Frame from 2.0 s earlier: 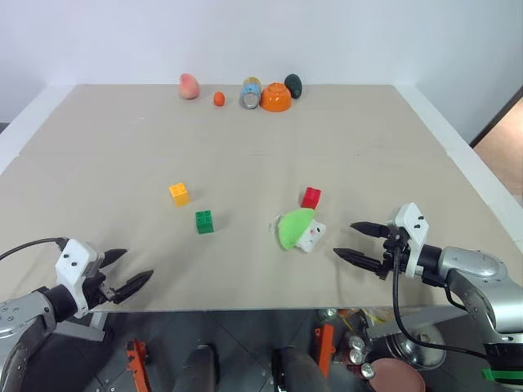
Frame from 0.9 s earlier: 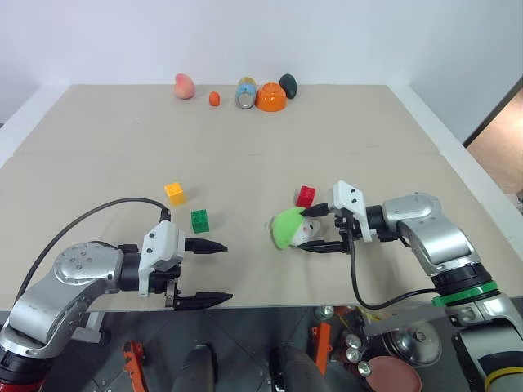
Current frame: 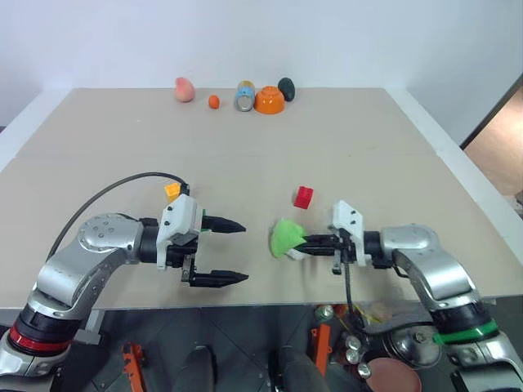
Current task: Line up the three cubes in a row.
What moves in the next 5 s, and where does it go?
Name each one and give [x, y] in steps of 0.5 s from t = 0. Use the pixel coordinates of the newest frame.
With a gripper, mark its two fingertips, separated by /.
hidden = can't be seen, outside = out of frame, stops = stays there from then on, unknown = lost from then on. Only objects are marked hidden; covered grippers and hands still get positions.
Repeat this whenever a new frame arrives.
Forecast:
green and white plush toy: [290, 239] [391, 173] [378, 205] [378, 205] [378, 205] [378, 205] [378, 205] [378, 205] [378, 205] [376, 205] hidden
red cube: [303, 198] [301, 195] [301, 195] [301, 195] [301, 195] [301, 195] [301, 195] [300, 195] [297, 199] [297, 241] [295, 231]
left gripper: [246, 229]/[249, 276] [250, 220]/[256, 259] [247, 223]/[252, 261] [242, 225]/[246, 265] [242, 229]/[246, 270] [237, 219]/[248, 257] [235, 212]/[250, 247] [237, 216]/[252, 252] [230, 215]/[244, 251] [218, 226]/[226, 265] [209, 233]/[216, 274]
right gripper: [301, 238]/[293, 247] [404, 175]/[384, 180] [400, 158]/[359, 167] [343, 164]/[316, 188] [315, 194]/[298, 222] [312, 190]/[294, 213] [310, 185]/[291, 204] [303, 186]/[284, 207] [302, 195]/[285, 207] [300, 231]/[288, 253] [298, 219]/[288, 243]

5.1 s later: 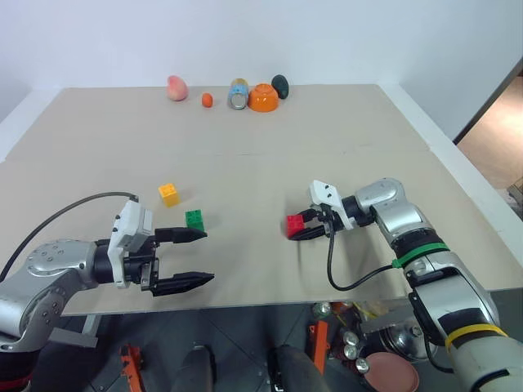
green and white plush toy: hidden hidden hidden [369, 203] [377, 205] [377, 205] [377, 205] [378, 205] [380, 205] hidden [375, 204]
green cube: [194, 220] [193, 221] [191, 222] [190, 223] [195, 221] [195, 220] [196, 219] [211, 216] [243, 217] [257, 219] [255, 221]
left gripper: [208, 234]/[215, 276] [208, 233]/[217, 273] [203, 227]/[214, 265] [170, 223]/[187, 249] [154, 239]/[173, 260] [168, 229]/[184, 246] [183, 220]/[195, 233] [205, 216]/[213, 227] [236, 214]/[242, 229] [250, 214]/[254, 230] [248, 216]/[252, 231]
right gripper: [297, 215]/[288, 238] [294, 213]/[287, 237] [291, 205]/[295, 235] [308, 184]/[311, 220] [261, 207]/[261, 253] [262, 205]/[260, 249] [263, 202]/[259, 244] [269, 200]/[264, 241] [284, 198]/[277, 240] [306, 209]/[299, 250] [319, 212]/[309, 252]

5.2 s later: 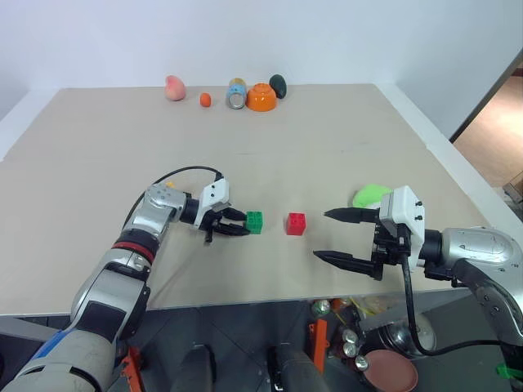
yellow cube: [169, 194] [169, 194] [168, 193] [168, 193] [168, 194] [168, 194] [167, 191] [168, 189] [174, 193] [197, 216] [214, 226]
left gripper: [248, 217]/[251, 232] [249, 217]/[252, 233] [243, 210]/[246, 237] [192, 201]/[207, 224] [143, 198]/[170, 212] [131, 197]/[160, 206] [146, 185]/[169, 197] [157, 187]/[174, 196] [170, 193]/[183, 202] [193, 213]/[203, 227] [211, 221]/[219, 238]
right gripper: [324, 213]/[313, 252] [324, 211]/[312, 250] [320, 208]/[310, 247] [303, 193]/[289, 230] [286, 180]/[271, 217] [281, 179]/[266, 215] [287, 178]/[271, 215] [289, 177]/[273, 213] [294, 180]/[277, 215] [307, 192]/[294, 228] [316, 200]/[304, 235]

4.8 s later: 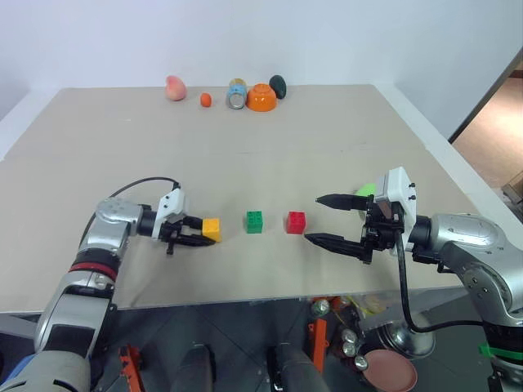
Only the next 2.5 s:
yellow cube: [211, 229] [219, 220] [208, 221] [209, 220] [205, 223] [203, 224]
left gripper: [208, 225]/[216, 242] [215, 216]/[223, 232] [203, 217]/[212, 233] [207, 212]/[214, 244] [165, 212]/[181, 231] [127, 213]/[153, 220]
right gripper: [315, 200]/[304, 235] [317, 200]/[305, 235] [316, 199]/[304, 234] [317, 198]/[304, 233] [320, 201]/[302, 228] [324, 207]/[300, 225]

